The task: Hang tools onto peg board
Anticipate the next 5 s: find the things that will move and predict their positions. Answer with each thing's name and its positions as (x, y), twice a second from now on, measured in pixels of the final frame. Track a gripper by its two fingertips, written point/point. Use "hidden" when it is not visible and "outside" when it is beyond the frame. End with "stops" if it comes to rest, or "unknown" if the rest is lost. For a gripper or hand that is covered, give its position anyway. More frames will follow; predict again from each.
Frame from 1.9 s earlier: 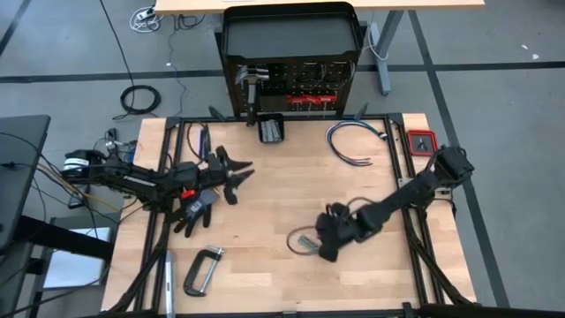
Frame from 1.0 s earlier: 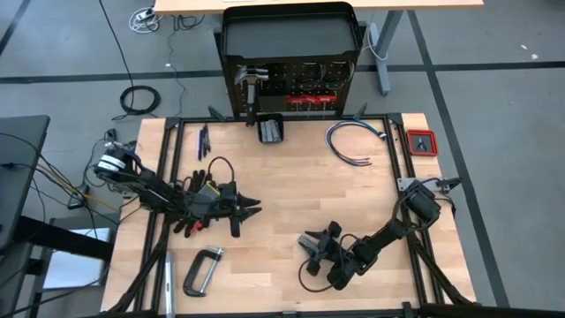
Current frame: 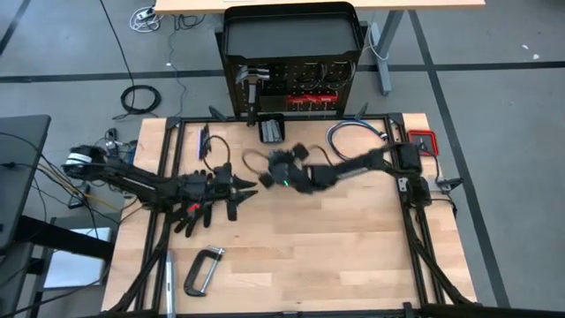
black pen: (207, 138) (207, 138) (207, 138) (207, 138) (207, 138) (207, 138) (207, 138) (207, 138) (208, 137) (213, 136) (220, 136)
robot's left gripper: (257, 185)/(258, 191) (254, 170)/(255, 177) (253, 166)/(254, 172) (252, 165)/(253, 172) (252, 165)/(253, 171) (248, 163)/(250, 169) (218, 156)/(224, 159) (204, 145)/(214, 145) (196, 146)/(205, 145) (211, 156)/(218, 157) (234, 174)/(238, 176)
robot's right gripper: (267, 159)/(273, 154) (273, 124)/(283, 120) (276, 143)/(286, 132) (284, 147)/(285, 140) (281, 137)/(281, 136) (288, 156)/(288, 155) (310, 187)/(311, 185) (308, 201)/(312, 194) (308, 200)/(313, 192) (309, 199)/(313, 192) (303, 199)/(306, 191)

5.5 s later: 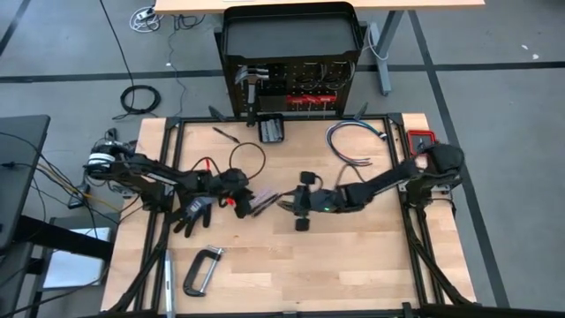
black pen: (266, 207) (266, 208) (266, 209) (269, 200) (274, 185) (274, 195) (262, 181) (263, 181) (265, 182) (269, 184) (273, 186)
robot's left gripper: (253, 193)/(255, 197) (254, 196)/(255, 200) (250, 195)/(252, 199) (245, 190)/(247, 194) (263, 177)/(264, 185) (263, 168)/(264, 180) (260, 170)/(263, 180) (259, 171)/(262, 181) (258, 174)/(259, 185) (258, 173)/(260, 184) (261, 181)/(262, 192)
robot's right gripper: (283, 202)/(284, 193) (270, 216)/(269, 208) (268, 214)/(266, 208) (271, 208)/(271, 207) (277, 179)/(277, 179) (275, 174)/(275, 174) (277, 180)/(279, 175) (274, 187)/(276, 181) (273, 187)/(274, 185) (271, 184)/(271, 182) (273, 188)/(273, 186)

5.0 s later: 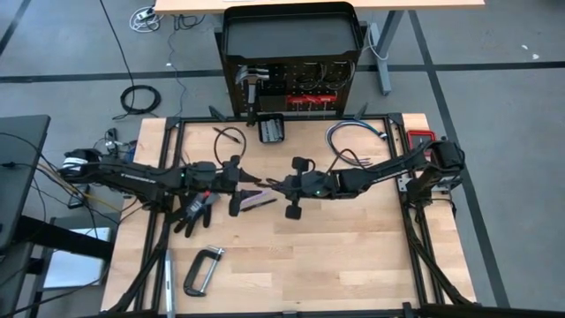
black pen: (273, 186) (273, 187) (274, 179) (275, 163) hidden hidden hidden hidden hidden hidden hidden
robot's left gripper: (261, 181)/(262, 192) (265, 184)/(265, 193) (265, 186)/(266, 188) (259, 134)/(260, 136) (259, 97)/(260, 99) (259, 89)/(261, 92) (259, 84)/(264, 91) (257, 108)/(260, 115) (253, 177)/(255, 184) (247, 195)/(249, 201) (244, 198)/(245, 204)
robot's right gripper: (273, 188)/(273, 186) (272, 189)/(272, 186) (272, 190)/(273, 187) (307, 171)/(311, 159) (316, 183)/(322, 171) (317, 184)/(322, 171) (316, 184)/(322, 171) (315, 186)/(320, 173) (289, 202)/(292, 190) (285, 204)/(288, 192) (284, 200)/(288, 189)

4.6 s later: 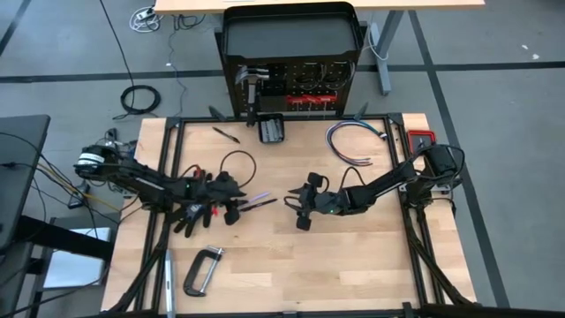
purple pen: (252, 200) (252, 199) (252, 198) (252, 182) (261, 120) (254, 94) (246, 96) hidden hidden hidden hidden
robot's left gripper: (246, 196)/(248, 202) (245, 201)/(246, 206) (245, 200)/(245, 201) (248, 179)/(248, 181) (251, 112)/(251, 113) (246, 90)/(245, 91) (230, 92)/(230, 94) (238, 100)/(238, 101) (241, 91)/(240, 93) (244, 89)/(243, 92) (250, 92)/(248, 95)

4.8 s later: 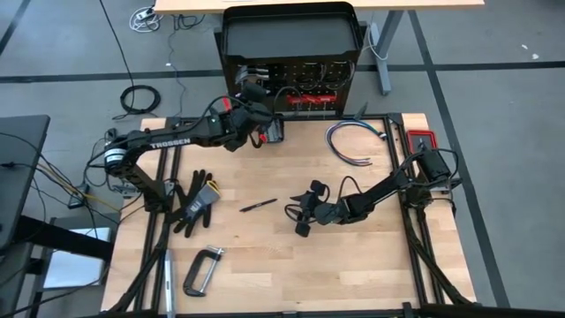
purple pen: hidden hidden (259, 95) (259, 95) hidden hidden hidden (272, 94) stops
robot's left gripper: (249, 91)/(247, 94) (251, 90)/(248, 95) (241, 80)/(241, 88) (239, 98)/(240, 99) (264, 100)/(264, 100) (249, 95)/(249, 95) (261, 90)/(261, 91) (264, 100)/(264, 101) (259, 171)/(259, 171) (252, 200)/(252, 202) (246, 204)/(246, 209)
robot's right gripper: (287, 208)/(290, 199) (287, 208)/(290, 199) (287, 209)/(290, 199) (287, 209)/(291, 200) (287, 210)/(291, 200) (287, 210)/(291, 200) (287, 210)/(291, 201) (288, 210)/(291, 201) (288, 211)/(292, 201) (280, 201)/(284, 189) (273, 194)/(278, 182)

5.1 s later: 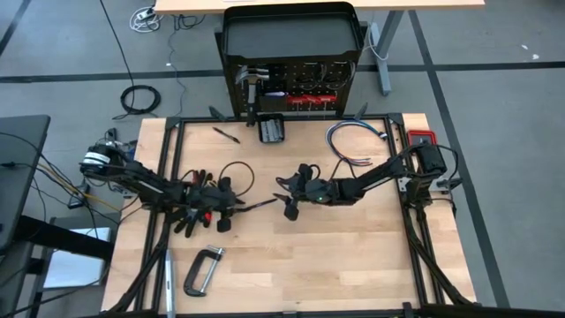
black pen with white label: (259, 205) (263, 211) (265, 207) (266, 205) (266, 206) (268, 196) (269, 184) (267, 184) (274, 184) (279, 184) (280, 185)
robot's left gripper: (245, 204)/(245, 210) (246, 206)/(246, 211) (252, 206)/(252, 207) (254, 206)/(254, 207) (253, 206)/(253, 207) (252, 196)/(252, 199) (256, 190)/(256, 195) (268, 182)/(269, 192) (281, 186)/(282, 198) (280, 185)/(280, 196) (264, 175)/(264, 187)
robot's right gripper: (273, 194)/(278, 182) (272, 190)/(277, 178) (271, 194)/(275, 183) (266, 211)/(268, 200) (261, 211)/(262, 205) (262, 209)/(263, 207) (258, 187)/(258, 185) (253, 183)/(253, 180) (258, 190)/(258, 187) (266, 185)/(266, 182) (268, 187)/(268, 184)

